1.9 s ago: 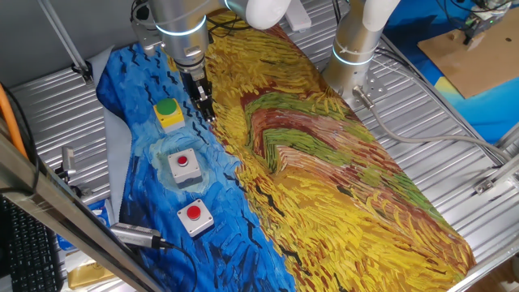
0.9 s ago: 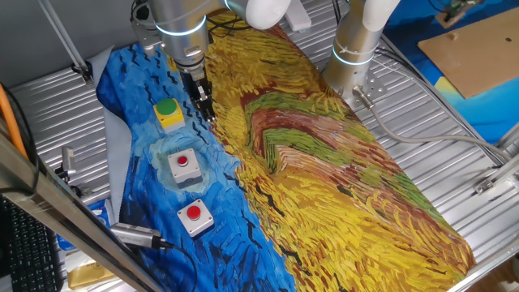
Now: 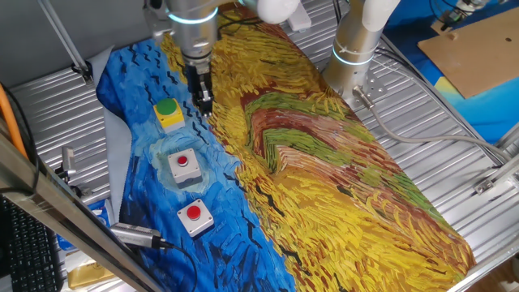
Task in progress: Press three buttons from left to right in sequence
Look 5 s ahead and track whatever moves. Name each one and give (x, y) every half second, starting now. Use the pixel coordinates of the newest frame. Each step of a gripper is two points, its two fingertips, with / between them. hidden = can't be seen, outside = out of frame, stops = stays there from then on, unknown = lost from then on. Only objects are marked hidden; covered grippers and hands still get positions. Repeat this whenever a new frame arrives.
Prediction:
gripper: (204, 118)/(197, 102) (201, 114)/(199, 110) (200, 112)/(200, 112) (201, 111)/(201, 111) (200, 112)/(200, 112) (201, 111)/(201, 111) (200, 110)/(200, 110) (191, 92)/(191, 92) (169, 90)/(169, 90) stops

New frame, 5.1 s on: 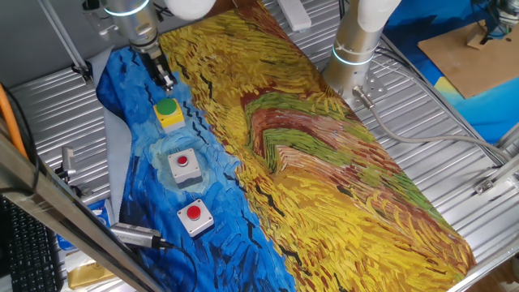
gripper: (167, 92)/(167, 92) (166, 95)/(166, 95) (161, 101)/(161, 101) (161, 108)/(161, 108) (160, 107)/(160, 107) (159, 102)/(159, 102) (168, 117)/(168, 117) (177, 131)/(177, 131) (185, 141)/(185, 141) (189, 148)/(189, 148) (187, 148)/(187, 148)

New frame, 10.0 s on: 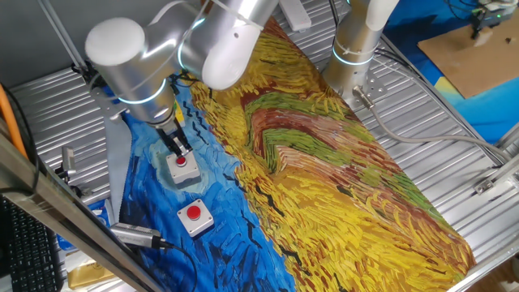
gripper: (181, 153)/(181, 153) (182, 153)/(182, 153) (181, 154)/(181, 154) (180, 167)/(180, 167) (181, 190)/(181, 190) (186, 207)/(186, 207) (187, 210)/(187, 210) (191, 210)/(191, 210) (189, 210)/(189, 210) (189, 210)/(189, 210) (193, 210)/(193, 210)

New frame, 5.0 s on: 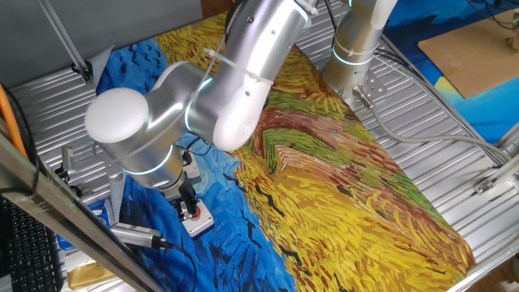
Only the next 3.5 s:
gripper: (193, 209)/(193, 209) (193, 210)/(193, 210) (192, 210)/(192, 210) (193, 211)/(193, 211) (194, 209)/(194, 209) (195, 197)/(195, 197) (193, 183)/(193, 183) (194, 183)/(194, 183)

